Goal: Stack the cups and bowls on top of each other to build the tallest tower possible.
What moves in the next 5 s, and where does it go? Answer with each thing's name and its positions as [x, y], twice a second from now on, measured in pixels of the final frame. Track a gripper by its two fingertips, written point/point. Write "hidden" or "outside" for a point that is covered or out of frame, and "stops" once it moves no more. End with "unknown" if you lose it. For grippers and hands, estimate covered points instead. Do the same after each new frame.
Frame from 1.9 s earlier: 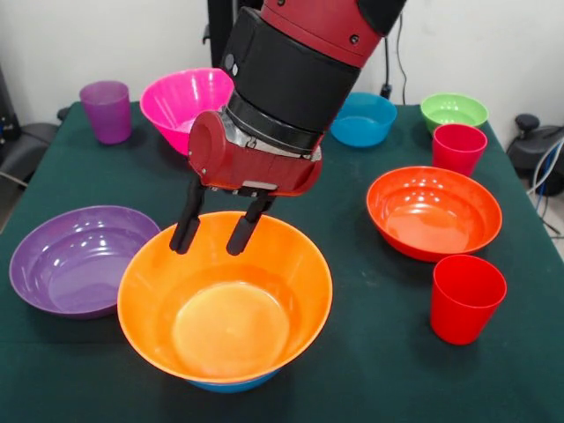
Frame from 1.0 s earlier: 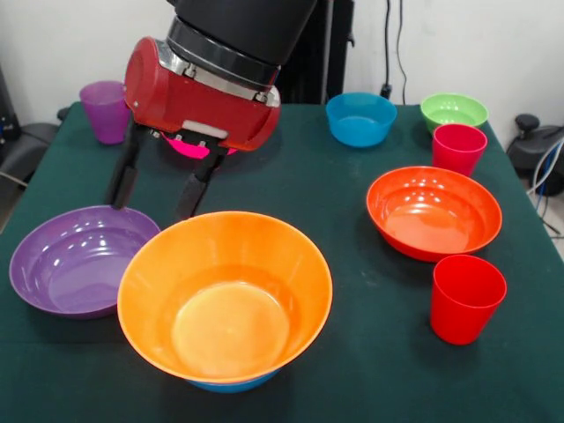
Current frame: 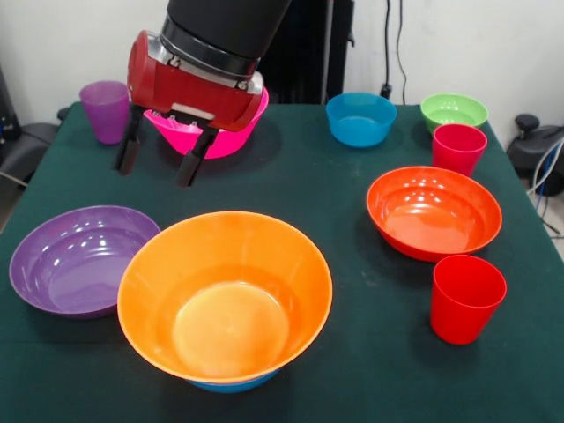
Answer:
gripper: [181, 185]/[136, 175] [185, 174]/[146, 165] [179, 179]/[142, 169] [170, 204]/[134, 194] [188, 228]/[156, 220] [201, 236]/[172, 228] [200, 234]/[171, 226] [197, 230]/[168, 223] [182, 226]/[154, 219] [160, 223]/[131, 215] [160, 225]/[131, 218]

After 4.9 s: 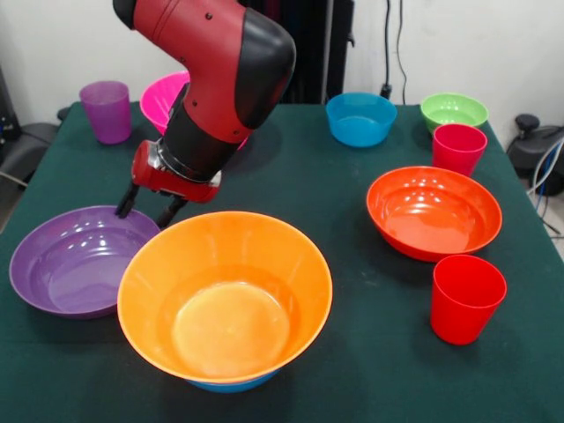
purple shallow bowl: [86, 262] [86, 262] [87, 259] [87, 253] [87, 250] stops
gripper: [159, 225]/[130, 217] [161, 226]/[133, 218] [165, 228]/[137, 221] [173, 232]/[145, 226] [173, 234]/[145, 227] [173, 234]/[145, 227] [173, 234]/[145, 227] [175, 234]/[147, 228] stops

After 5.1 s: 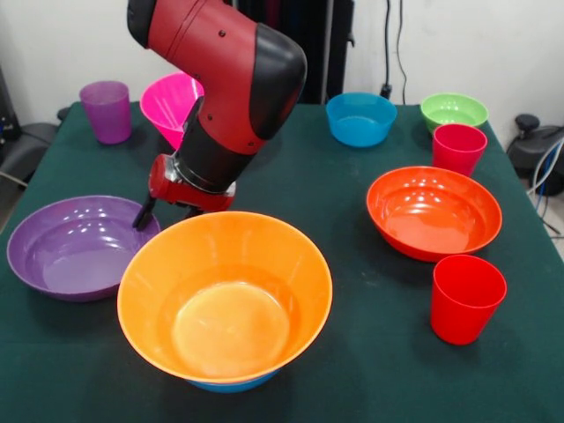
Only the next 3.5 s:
purple shallow bowl: [84, 249] [82, 256] [82, 256] [41, 235] [43, 240] [46, 246] [70, 207] [85, 184]
gripper: [175, 235]/[148, 229] [154, 233]/[126, 227] [133, 228]/[105, 221] [108, 233]/[107, 233] [111, 235]/[110, 235] [115, 226]/[115, 226] [143, 189]/[143, 189] [157, 157]/[157, 157]

